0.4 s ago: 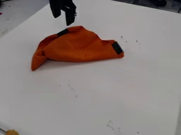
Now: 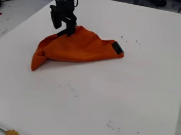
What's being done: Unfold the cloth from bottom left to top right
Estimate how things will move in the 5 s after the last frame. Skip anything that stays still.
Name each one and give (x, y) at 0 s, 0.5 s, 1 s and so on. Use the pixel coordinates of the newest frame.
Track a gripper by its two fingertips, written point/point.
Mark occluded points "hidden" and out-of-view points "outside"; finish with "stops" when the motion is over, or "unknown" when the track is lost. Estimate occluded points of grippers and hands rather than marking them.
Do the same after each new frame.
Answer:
orange cloth: (75, 47) (74, 47) (73, 47) (73, 47) (73, 47) (73, 47) (73, 47) (73, 47) (72, 47) (72, 50) (70, 57)
black robot gripper: (57, 28)/(70, 35) (56, 26)/(69, 34) (55, 25)/(68, 32) (56, 22)/(69, 30) (58, 24)/(71, 30) (60, 26)/(73, 32) (61, 29)/(70, 33) (63, 32)/(66, 34) (63, 31)/(65, 32) (67, 32)/(70, 34) (73, 57)/(76, 58)

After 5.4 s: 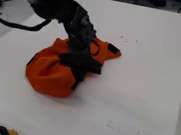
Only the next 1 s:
orange cloth: (69, 64) (69, 66) (70, 69)
black robot gripper: (78, 80)/(81, 81) (71, 84)/(76, 86) (64, 88)/(72, 91)

